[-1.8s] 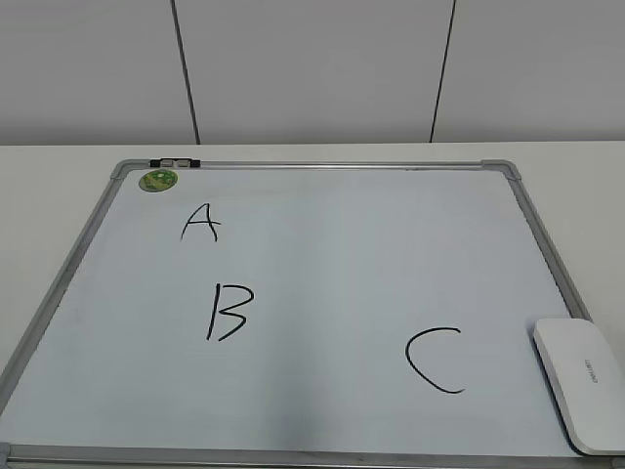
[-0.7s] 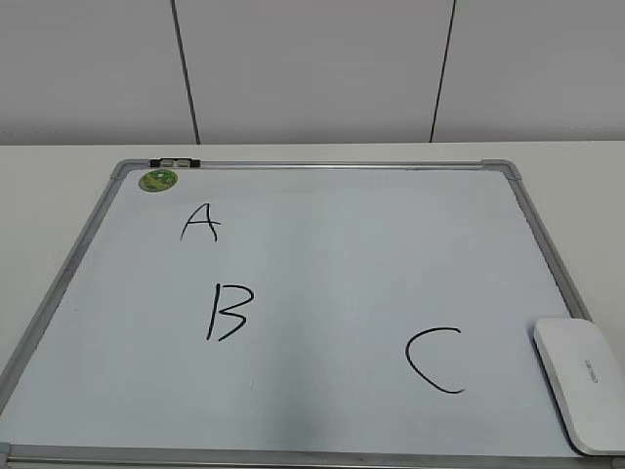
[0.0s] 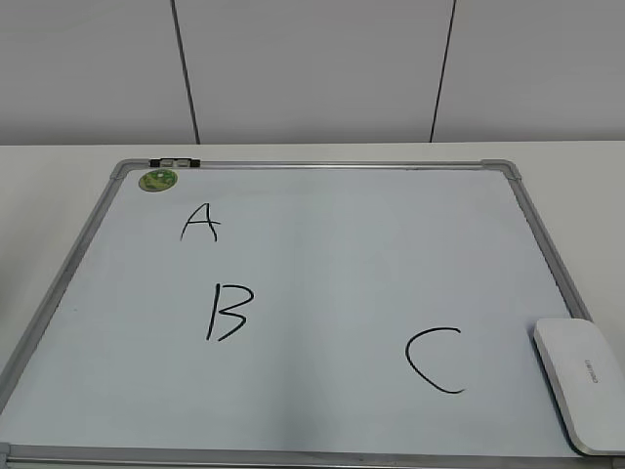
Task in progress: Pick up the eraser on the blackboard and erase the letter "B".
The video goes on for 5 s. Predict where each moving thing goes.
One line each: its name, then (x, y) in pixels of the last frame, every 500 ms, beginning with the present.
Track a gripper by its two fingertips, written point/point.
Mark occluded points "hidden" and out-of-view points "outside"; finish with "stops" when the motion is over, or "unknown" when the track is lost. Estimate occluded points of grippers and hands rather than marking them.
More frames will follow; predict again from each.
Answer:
left gripper: outside (5, 226)/(0, 224) (35, 243)/(0, 239) (57, 252)/(19, 252) (66, 265)/(31, 267) (67, 273)/(38, 275) (65, 275)/(39, 277) (65, 281)/(40, 282) (65, 283)/(52, 284) stops

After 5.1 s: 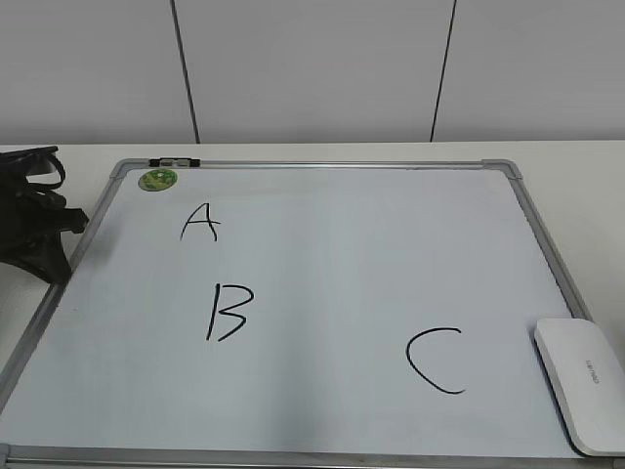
white whiteboard eraser: (585, 385) (585, 385) (585, 385) (585, 385) (585, 385) (585, 385) (583, 369) (566, 320) (467, 279) (342, 256) (309, 272)
right gripper: outside outside outside (574, 380)/(623, 376) (556, 383)/(623, 378) (552, 388)/(623, 382) (548, 373)/(623, 366) (529, 323)/(607, 311) (432, 286)/(502, 261) (310, 269)/(372, 233) (281, 284)/(338, 250)

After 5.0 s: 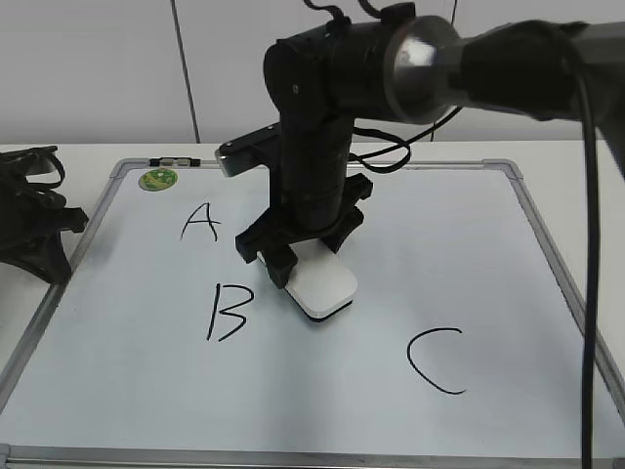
white whiteboard eraser: (307, 274) (294, 288) (249, 315) (221, 337) (265, 291) (295, 263) (325, 186) (407, 132) (527, 189) (579, 218) (577, 230)
right gripper: (279, 285)/(335, 251) (269, 302)/(320, 266) (221, 333)/(273, 288) (191, 357)/(244, 307) (240, 308)/(290, 267) (270, 277)/(321, 241) (299, 199)/(355, 166) (377, 143)/(441, 114) (493, 196)/(566, 180) (543, 220)/(618, 215) (543, 230)/(615, 227)

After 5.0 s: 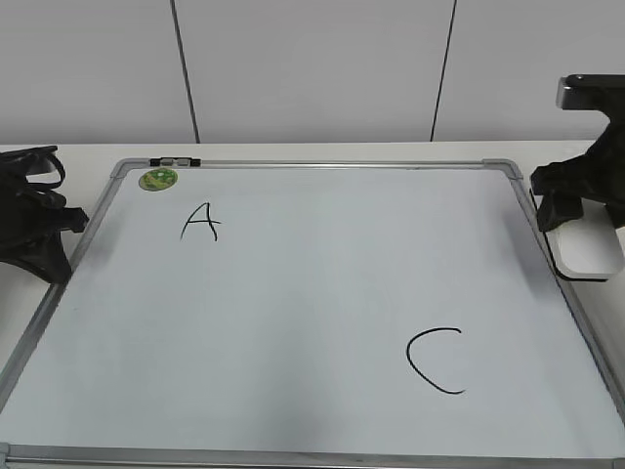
white whiteboard eraser: (577, 230) (564, 239) (549, 249) (539, 252) (533, 253) stops
left gripper: (65, 282)/(55, 283) (65, 282)/(55, 283) (65, 282)/(55, 283) (65, 282)/(55, 283) (65, 282)/(55, 283) (65, 282)/(55, 283) (70, 264)/(52, 266) (79, 232)/(47, 236) (59, 149)/(20, 154) (7, 42)/(1, 46) outside
right gripper: (543, 230)/(615, 227) (532, 240)/(600, 236) (518, 251)/(583, 247) (509, 253)/(573, 250) (505, 254)/(568, 251) (503, 250)/(565, 248) (506, 224)/(567, 222) (513, 181)/(573, 179) (555, 106)/(621, 100) (622, 29)/(623, 24) outside

